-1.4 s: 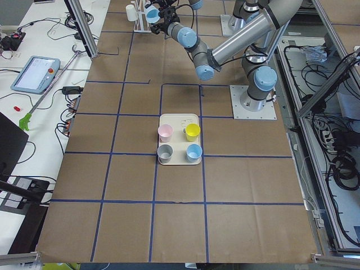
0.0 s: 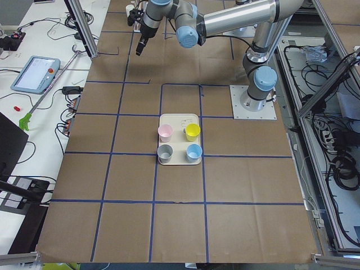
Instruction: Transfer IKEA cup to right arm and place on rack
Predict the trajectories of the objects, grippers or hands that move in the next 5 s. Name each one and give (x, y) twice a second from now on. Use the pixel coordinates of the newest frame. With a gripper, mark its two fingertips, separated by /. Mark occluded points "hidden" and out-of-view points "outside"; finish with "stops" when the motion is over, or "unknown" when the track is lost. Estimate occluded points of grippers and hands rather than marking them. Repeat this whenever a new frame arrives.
robot's left gripper: (139, 55)/(144, 43) (158, 50)/(161, 39) (165, 51)/(168, 40) (165, 49)/(167, 38) (165, 47)/(167, 36) (166, 48)/(168, 37) (167, 52)/(168, 40) stops

